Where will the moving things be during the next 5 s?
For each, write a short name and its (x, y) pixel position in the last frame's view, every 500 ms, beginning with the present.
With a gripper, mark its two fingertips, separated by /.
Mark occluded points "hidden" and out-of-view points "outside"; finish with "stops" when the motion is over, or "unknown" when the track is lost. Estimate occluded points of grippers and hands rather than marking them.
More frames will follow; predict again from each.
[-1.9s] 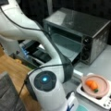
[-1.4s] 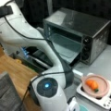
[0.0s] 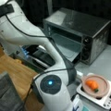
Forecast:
teal bowl: (79, 109) (82, 108) (85, 102) (88, 95) (90, 87) (91, 77) (90, 65) (86, 59) (79, 57) (72, 56) (68, 56)
gripper: outside outside outside (76, 108)/(76, 108) (79, 98)/(79, 98) (79, 88)/(79, 88) (81, 76)/(82, 75) (79, 70)/(80, 69) (73, 65)/(74, 65) (63, 66)/(63, 66) (57, 64)/(57, 64)

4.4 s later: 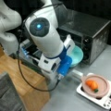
teal bowl: (73, 56) (68, 56) (64, 55) (65, 53) (65, 51) (64, 49) (59, 47) (57, 46) (56, 46) (58, 47) (56, 48)
gripper: (64, 66)/(64, 65) (58, 64)/(58, 64) (56, 64)/(56, 64) (57, 61)/(57, 61) (57, 59)/(58, 58) (56, 58)/(56, 57) (52, 54)/(52, 54) (49, 53)/(49, 52) (49, 53)/(49, 52) (53, 51)/(57, 47) (52, 54)/(60, 45)

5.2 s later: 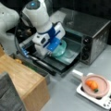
gripper: (51, 54)/(60, 45) (51, 55)/(60, 46) (51, 55)/(60, 46) (58, 63)/(68, 54) (70, 69)/(81, 59) (76, 72)/(87, 61) (82, 74)/(93, 64) (90, 83)/(100, 72) (95, 91)/(105, 78) (97, 90)/(106, 78) (97, 89)/(106, 77)

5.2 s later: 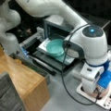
orange toy carrot: (92, 86) (92, 86) (92, 86) (92, 86) (92, 86) (92, 86) (93, 85) (94, 85) (94, 86) (95, 86) (95, 83)
gripper: (96, 89)/(105, 77) (94, 90)/(102, 78) (90, 89)/(98, 78) (86, 88)/(94, 78) (86, 89)/(94, 78) (86, 91)/(95, 80) (88, 91)/(96, 80) (88, 90)/(96, 79) (90, 88)/(94, 82) (90, 87)/(94, 83) (91, 85)/(94, 81)

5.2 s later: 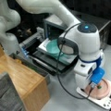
orange toy carrot: (96, 82) (95, 78) (96, 76) (102, 77) (105, 77) (102, 76) (92, 72) (76, 66) (60, 63) (49, 57) (41, 53)
gripper: (91, 83)/(94, 79) (91, 78)/(95, 74) (90, 74)/(96, 72) (100, 74)/(108, 74) (104, 74)/outside (101, 74)/(108, 76) (94, 71)/(100, 74) (75, 64)/(80, 67) (61, 60)/(65, 63) (49, 55)/(53, 58) (41, 50)/(45, 52)

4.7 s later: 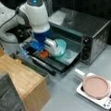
orange toy carrot: (44, 54) (39, 52) (39, 51) (44, 48) (50, 44) (52, 44) (54, 45) (56, 47) (57, 50) stops
gripper: (45, 52)/(49, 55) (40, 50)/(44, 52) (41, 49)/(44, 51) (46, 46)/(49, 48) (51, 42)/(55, 44) (54, 40)/(57, 41) (54, 40)/(57, 41) (52, 39)/(59, 42) (51, 39)/(59, 42) (48, 42)/(59, 43) (41, 48)/(54, 45)

